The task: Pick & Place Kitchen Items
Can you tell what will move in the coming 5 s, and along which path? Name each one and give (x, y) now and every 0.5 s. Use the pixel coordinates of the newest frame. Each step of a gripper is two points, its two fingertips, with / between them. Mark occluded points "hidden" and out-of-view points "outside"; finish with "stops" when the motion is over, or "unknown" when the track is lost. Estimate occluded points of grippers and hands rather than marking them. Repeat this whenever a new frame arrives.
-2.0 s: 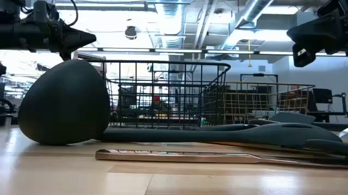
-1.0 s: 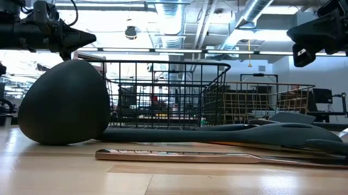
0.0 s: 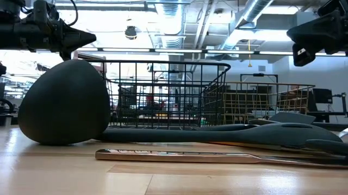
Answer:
black slotted turner: (330, 147) (330, 147) (330, 147) (330, 147) (330, 147) (330, 147) (330, 147) (330, 147) (330, 145) (331, 139) (327, 131)
robot's left gripper: (96, 39)/(96, 39) (95, 28)/(95, 28) (90, 13)/(90, 13) (89, 12)/(88, 9) (95, 8)/outside (112, 2)/outside outside (115, 2)/outside stops
robot's right gripper: (288, 32)/(286, 33) (287, 30)/(286, 31) outside outside outside outside/(246, 2) (243, 18)/(243, 26) (324, 48)/(316, 56) outside outside outside

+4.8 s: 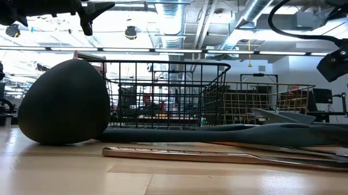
black ladle: (122, 116) (121, 116) (117, 116) stops
metal spatula with black handle: (304, 123) (302, 119) (299, 120) (299, 121) (299, 126) (299, 128) (299, 127) (297, 97) hidden hidden hidden
black slotted turner: (332, 135) (321, 125) (309, 144) (310, 144) (314, 143) (318, 144) stops

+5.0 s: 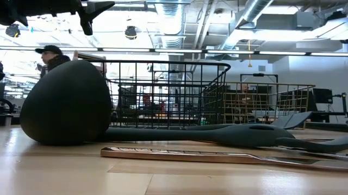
metal spatula with black handle: hidden hidden (249, 48) (243, 61) (252, 70) (265, 76) (264, 82) (264, 88) (263, 94) (263, 101) (263, 104)
robot's right gripper: outside outside (257, 46)/(258, 46) (259, 66)/(259, 66) (279, 66)/(279, 66) (285, 76)/(284, 75) (284, 81)/(283, 81) (282, 86)/(280, 86) (283, 94)/(282, 93) (276, 96)/(275, 95) (261, 62)/(262, 64)

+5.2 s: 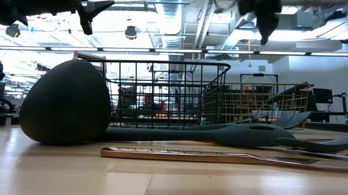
black ladle: (116, 116) (116, 116) (116, 116) (116, 116) (86, 113) stops
black slotted turner: (318, 145) (318, 145) (318, 145) (324, 147) (299, 114) hidden hidden hidden hidden hidden hidden
robot's right gripper: (264, 35)/(264, 43) outside/(329, 58) outside/(337, 113) outside outside outside outside outside outside outside outside

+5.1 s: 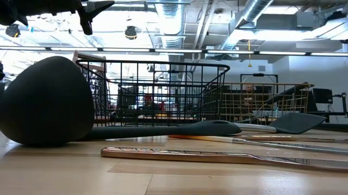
metal spatula with black handle: (263, 104) (263, 104) (263, 104) (263, 104) (263, 104) (263, 104) (264, 106) (267, 110) (269, 113) stops
black slotted turner: hidden hidden (235, 11) (246, 58) (245, 80) (244, 94) (243, 101) (243, 106) stops
robot's right gripper: outside outside (226, 15)/(228, 16) (239, 62)/(241, 62) (243, 87)/(245, 86) (246, 101)/(247, 99) (245, 103)/(247, 101) (245, 102)/(248, 99) (232, 42)/(235, 47) (277, 11)/(271, 28) (280, 80)/(262, 86)

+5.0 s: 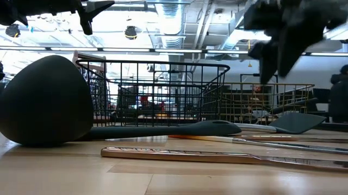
grey silicone spatula with steel neck: (260, 126) (260, 126) (260, 126) (268, 111) (297, 52) (321, 2) hidden hidden (256, 18) (247, 53) (242, 76)
black wire basket: (154, 96) (153, 96) (148, 96) (146, 96) stops
robot's right gripper: (280, 80)/(262, 86) (267, 128)/(249, 125) (260, 133)/(252, 132) (269, 125)/(264, 125) (292, 37)/(287, 44) outside outside outside (249, 13)/(252, 14) (232, 54)/(235, 53) (225, 80)/(227, 79)

